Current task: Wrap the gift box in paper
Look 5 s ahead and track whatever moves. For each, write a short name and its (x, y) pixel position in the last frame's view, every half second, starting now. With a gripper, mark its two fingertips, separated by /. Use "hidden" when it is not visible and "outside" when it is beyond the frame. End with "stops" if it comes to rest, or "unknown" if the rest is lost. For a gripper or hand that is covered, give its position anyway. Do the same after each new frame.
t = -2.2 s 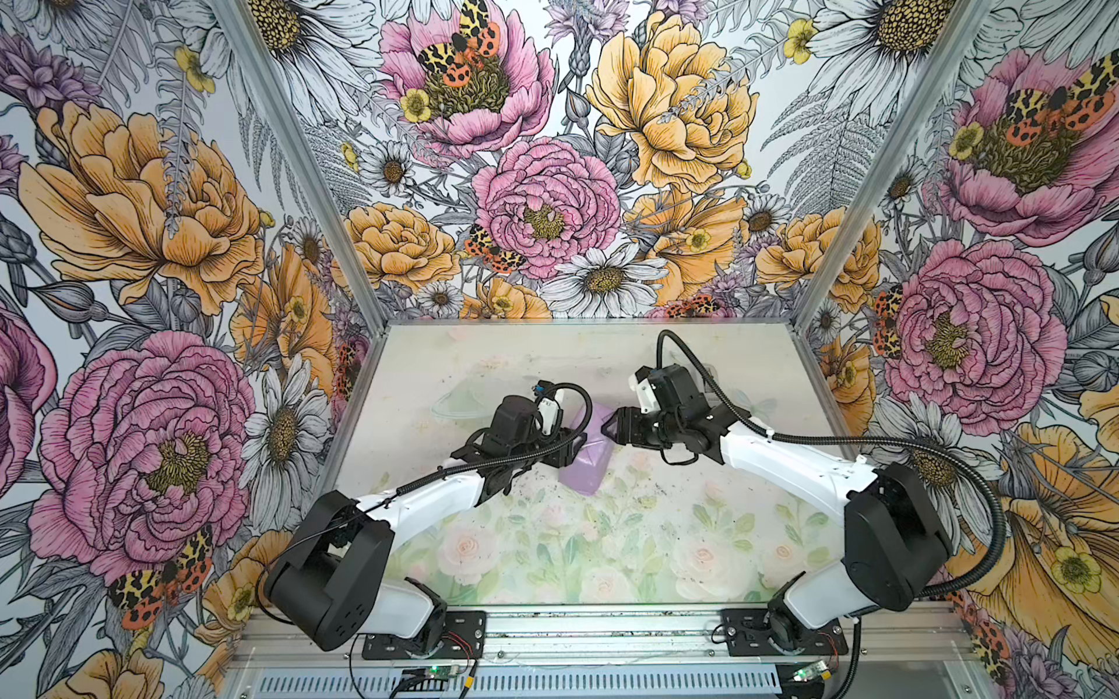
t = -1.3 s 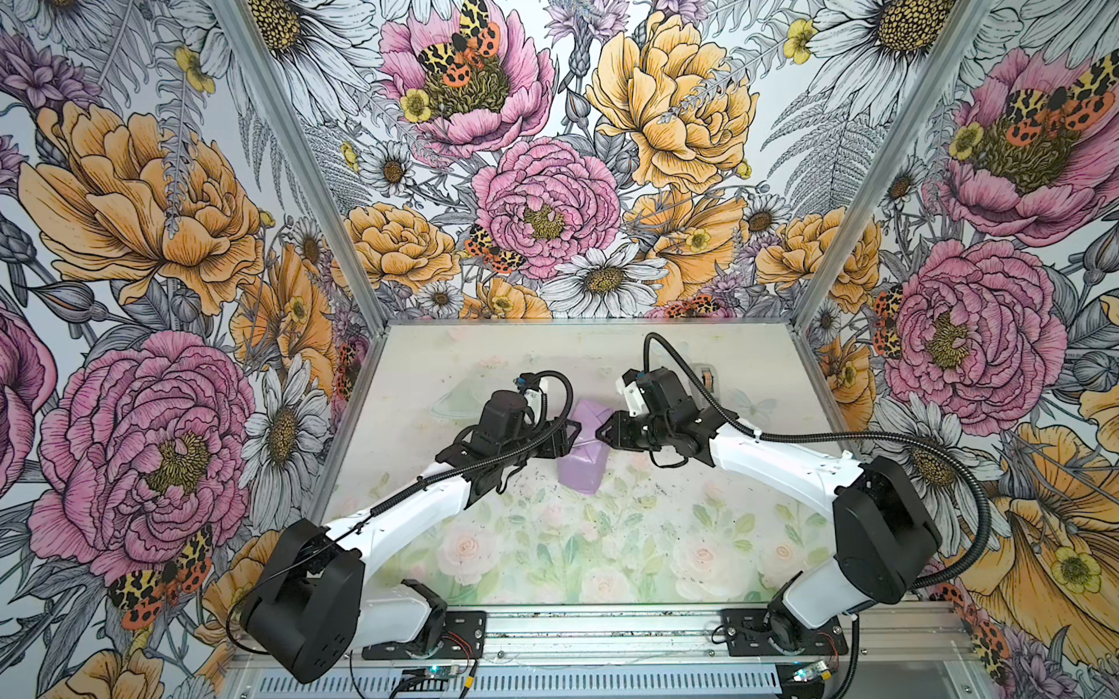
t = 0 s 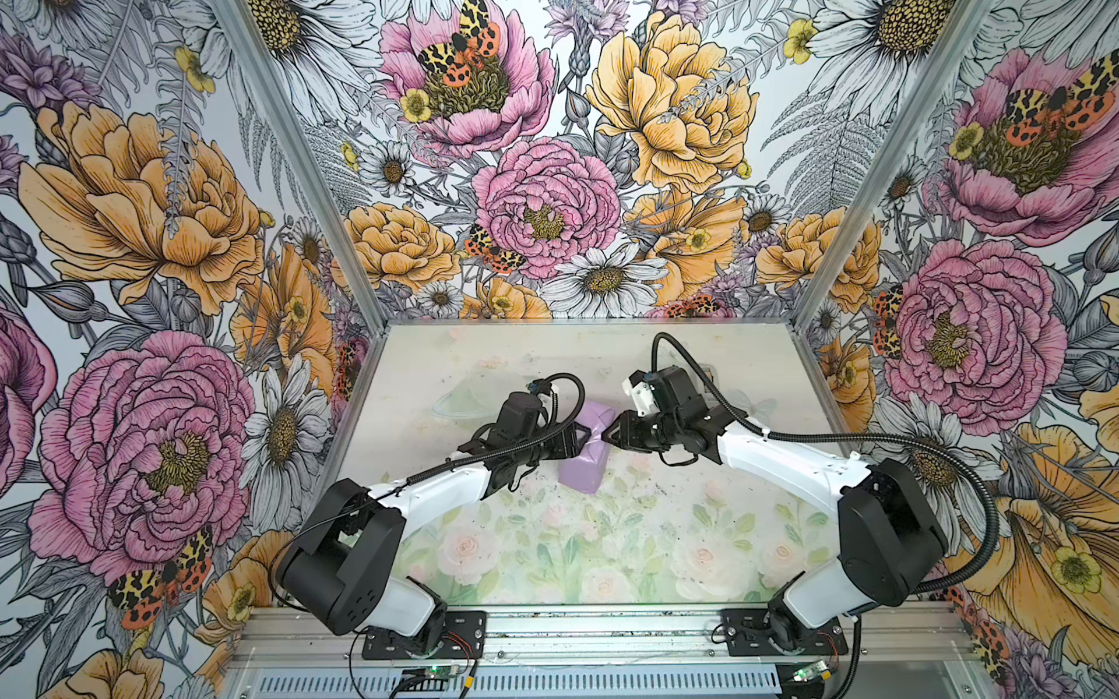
robot's right gripper: (604, 436)/(613, 437) (603, 433)/(611, 435) (625, 423)/(638, 426) (709, 382)/(720, 384) (720, 382)/(726, 384) (712, 393)/(718, 395) (708, 393)/(713, 395) stops

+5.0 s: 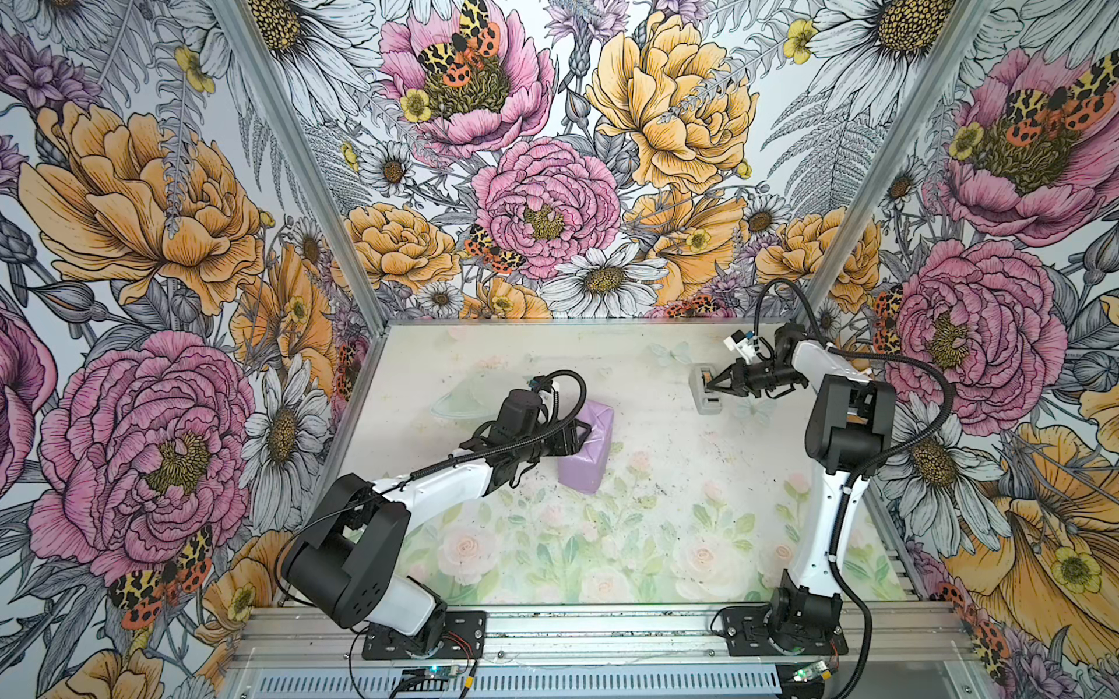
robot's right gripper: (708, 387)/(708, 387) (714, 387)/(714, 387) (713, 414)/(713, 414) (714, 422)/(714, 422) (716, 423)/(716, 423) (720, 420)/(720, 420) (655, 403)/(655, 403) (609, 439)/(610, 439) (607, 446)/(607, 446) stops

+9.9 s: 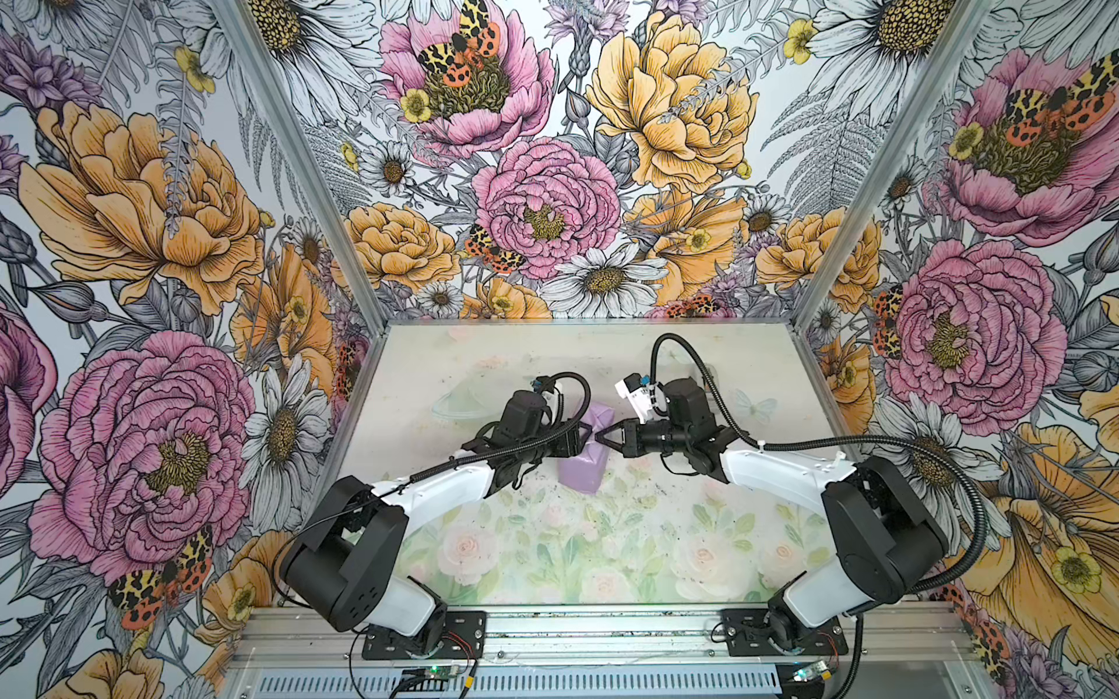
gift box wrapped in purple paper: (586, 446) (586, 446) (586, 446) (582, 444) (582, 444) (585, 445) (585, 445) (578, 443) (548, 438) (531, 435) (528, 435)
robot's left gripper: (568, 431)/(591, 431) (567, 433)/(590, 433) (556, 420)/(580, 420) (535, 429)/(560, 427) (534, 433)/(559, 431) (550, 430)/(574, 430) (557, 431)/(582, 431) (548, 428)/(572, 427) (506, 426)/(531, 420) (472, 414)/(494, 406) (499, 409)/(502, 407)
robot's right gripper: (596, 437)/(596, 437) (593, 437)/(594, 437) (596, 438)/(596, 438) (590, 440)/(590, 439) (594, 445)/(600, 440) (638, 430)/(650, 427) (633, 442)/(643, 440) (633, 444)/(643, 443) stops

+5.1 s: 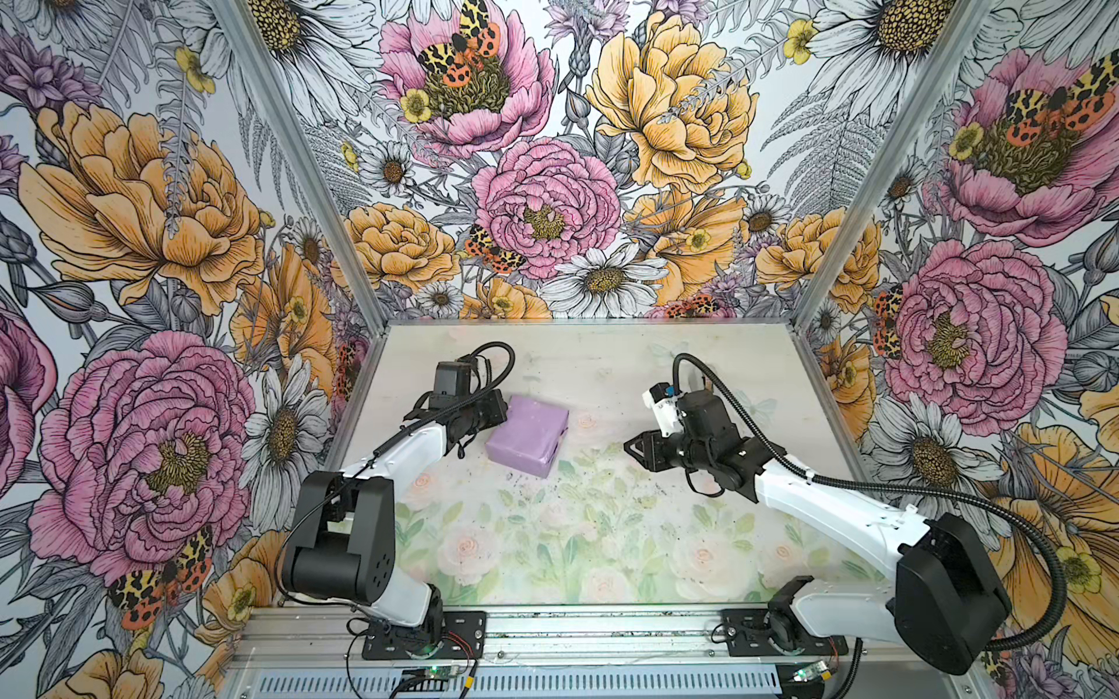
gift box wrapped in purple paper: (528, 435) (528, 435) (528, 435) (528, 435) (528, 435) (528, 435) (528, 435) (528, 435) (549, 439) (587, 447) (587, 447)
robot's left gripper: (505, 407)/(507, 406) (513, 413)/(514, 412) (525, 414)/(526, 414) (521, 419)/(525, 418) (504, 413)/(507, 412) (507, 421)/(510, 420) (516, 417)/(518, 417) (501, 413)/(518, 409) (497, 431)/(516, 423) (553, 448)/(573, 444) (454, 390)/(500, 381)
robot's right gripper: (625, 446)/(635, 445) (625, 447)/(635, 445) (625, 447)/(635, 445) (625, 447)/(635, 445) (622, 447)/(633, 445) (622, 446)/(632, 444) (621, 447)/(632, 445) (613, 440)/(625, 439) (598, 438)/(611, 439) (627, 430)/(640, 434) (694, 406)/(734, 416)

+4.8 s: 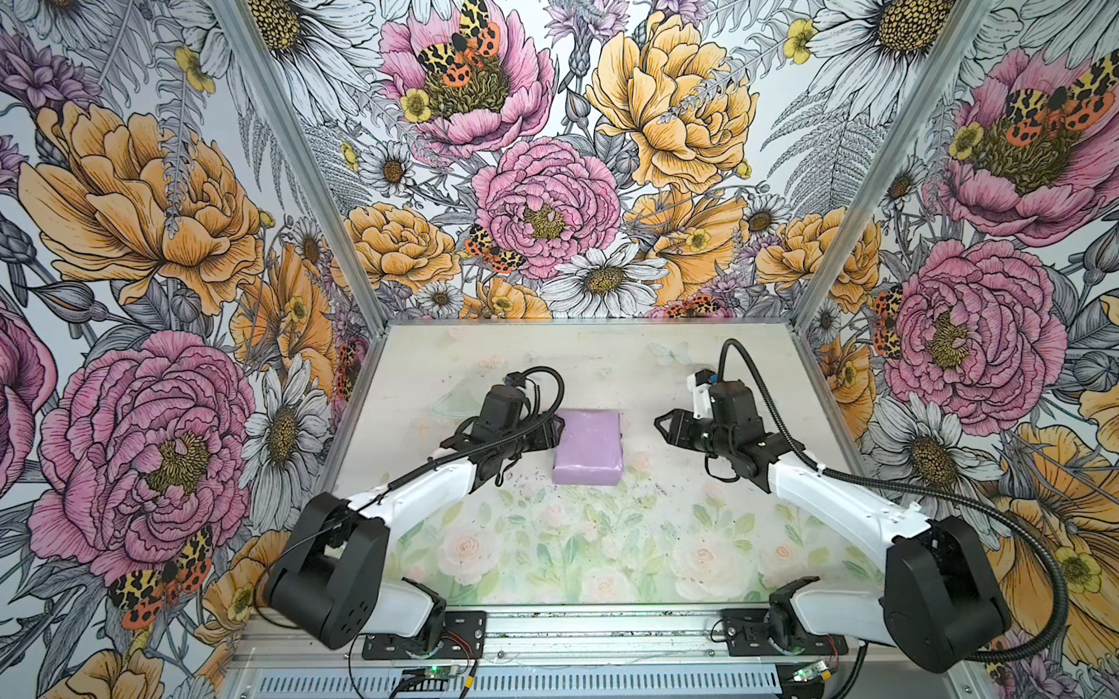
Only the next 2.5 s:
robot's left gripper: (538, 427)/(563, 423) (421, 418)/(469, 410) (418, 424)/(462, 418) (410, 410)/(454, 402) stops
robot's right gripper: (656, 421)/(670, 425) (714, 394)/(758, 401) (723, 390)/(768, 389) (718, 415)/(762, 414) (725, 407)/(768, 409) (726, 407)/(769, 409)

